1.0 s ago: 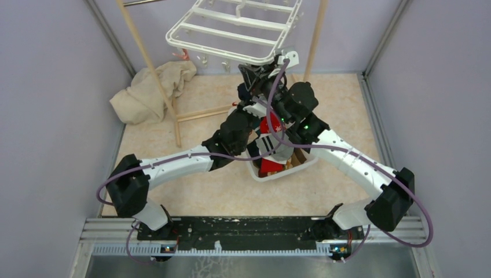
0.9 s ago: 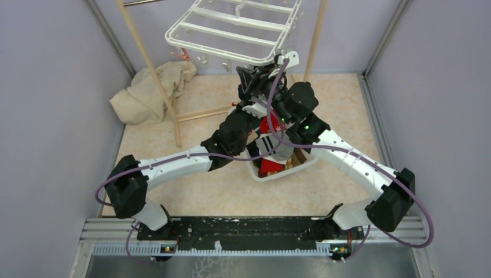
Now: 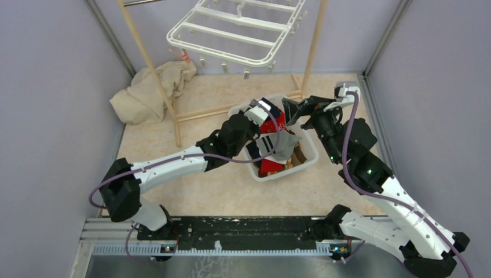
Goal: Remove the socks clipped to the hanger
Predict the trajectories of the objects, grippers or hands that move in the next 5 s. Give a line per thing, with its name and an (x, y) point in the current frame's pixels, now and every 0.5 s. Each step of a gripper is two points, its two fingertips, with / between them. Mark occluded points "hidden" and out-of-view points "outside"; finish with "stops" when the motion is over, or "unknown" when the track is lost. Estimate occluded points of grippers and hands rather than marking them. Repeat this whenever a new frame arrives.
robot's left gripper: (254, 117)/(255, 117) (256, 112)/(258, 113) (255, 109)/(259, 111) (250, 110)/(257, 114) (227, 117)/(247, 126) (200, 118)/(220, 121) (165, 115)/(186, 112) (160, 127)/(180, 125) (164, 136)/(184, 134) (166, 134)/(186, 133) (166, 132)/(185, 132)
robot's right gripper: (284, 98)/(310, 95) (286, 111)/(312, 109) (287, 116)/(312, 115) (284, 118)/(309, 116) (278, 122)/(302, 120) (282, 118)/(306, 117) (312, 102)/(336, 107) (327, 124)/(350, 131) (327, 127)/(350, 133) (327, 131)/(349, 137) (321, 125)/(344, 129)

